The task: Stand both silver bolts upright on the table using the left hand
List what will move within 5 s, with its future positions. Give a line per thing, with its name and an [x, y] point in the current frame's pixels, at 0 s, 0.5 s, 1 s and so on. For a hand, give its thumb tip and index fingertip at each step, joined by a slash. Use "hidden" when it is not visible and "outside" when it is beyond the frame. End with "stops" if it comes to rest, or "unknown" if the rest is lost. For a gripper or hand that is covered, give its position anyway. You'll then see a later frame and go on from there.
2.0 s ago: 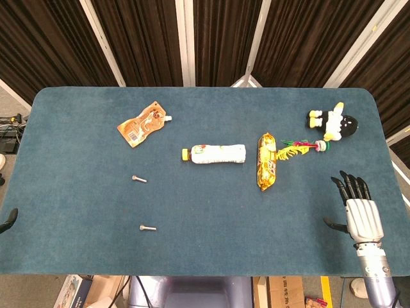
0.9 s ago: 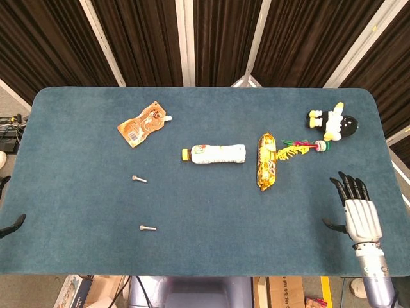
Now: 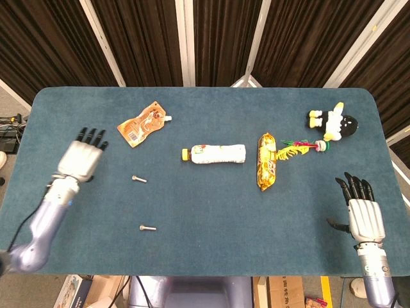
left robot hand: [92, 178]/[106, 143] [127, 178]/[138, 156] [142, 185]/[151, 166] [145, 186]/[151, 174] [145, 184]/[149, 177] stops
right robot hand: [328, 219]/[336, 178] [331, 219]/[341, 178] [332, 218]/[342, 178] [333, 217]/[345, 177] stops

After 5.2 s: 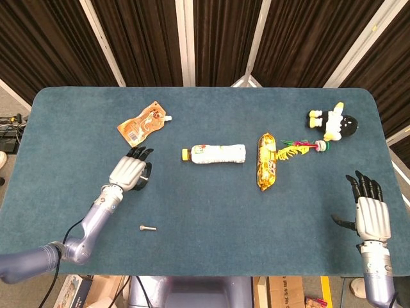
silver bolt: [141, 178] [147, 180] [147, 182] [145, 184] [141, 186] [140, 189] [138, 190] [138, 190] [138, 190] hidden [138, 190]
left robot hand: [145, 181]/[147, 176] [149, 182]/[150, 177] [149, 184]/[150, 179] [146, 186]/[148, 181] [141, 188]/[143, 184] [138, 191]/[139, 186] [137, 191]/[139, 181] [139, 196]/[143, 184] [143, 211]/[148, 199] [145, 226]/[151, 214] [147, 231]/[152, 219]

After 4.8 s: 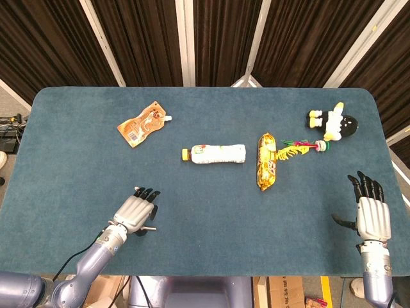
silver bolt: [147, 228] [147, 228] [147, 228] [148, 227] [148, 227] [148, 226] [150, 225] [157, 222] [168, 219] [174, 218] [171, 219]
left robot hand: [146, 231]/[152, 219] [147, 231]/[153, 220] [149, 233]/[154, 223] [151, 232]/[154, 225] [151, 230]/[153, 225] [152, 229]/[153, 225] [153, 229]/[156, 224] [161, 226]/[163, 221] [170, 222]/[172, 217] stops

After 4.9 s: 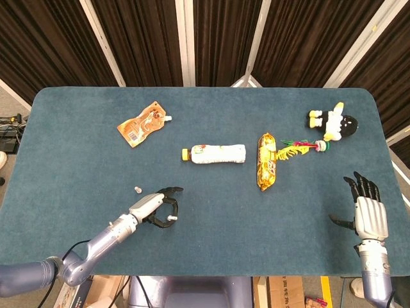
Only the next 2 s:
left robot hand: [173, 221]/[175, 216] [169, 227]/[171, 218] [170, 226]/[175, 213] [165, 214]/[173, 195] [98, 205]/[102, 182]

